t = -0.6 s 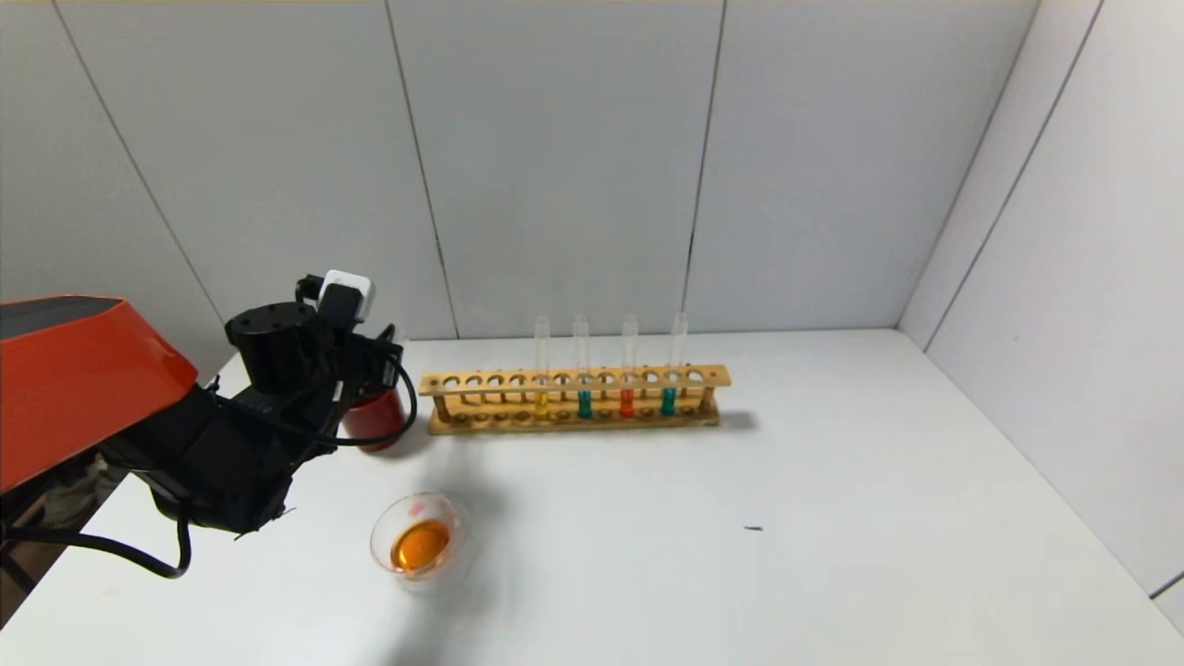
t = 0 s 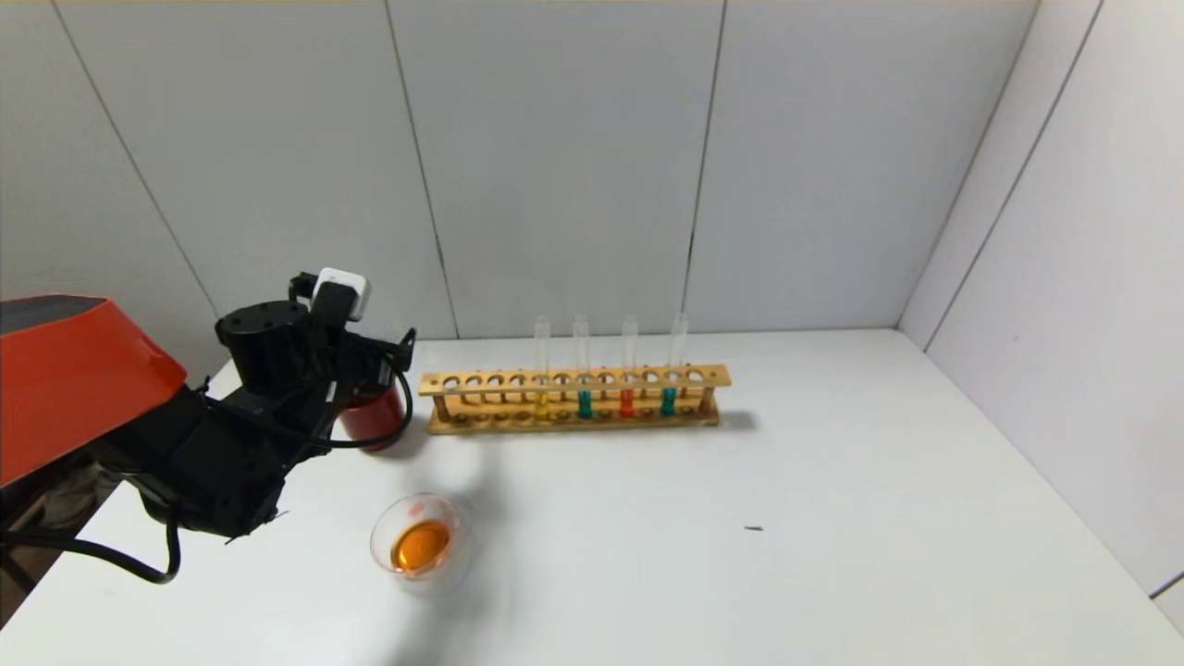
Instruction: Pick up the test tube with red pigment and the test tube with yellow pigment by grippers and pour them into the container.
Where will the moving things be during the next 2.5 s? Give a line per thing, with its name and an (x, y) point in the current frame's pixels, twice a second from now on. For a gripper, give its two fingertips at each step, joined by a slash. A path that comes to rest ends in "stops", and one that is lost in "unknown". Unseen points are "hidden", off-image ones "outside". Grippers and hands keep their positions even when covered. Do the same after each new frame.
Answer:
robot's left gripper: (327, 311)/(407, 327) (266, 256)/(364, 281) outside/(139, 271) outside outside outside

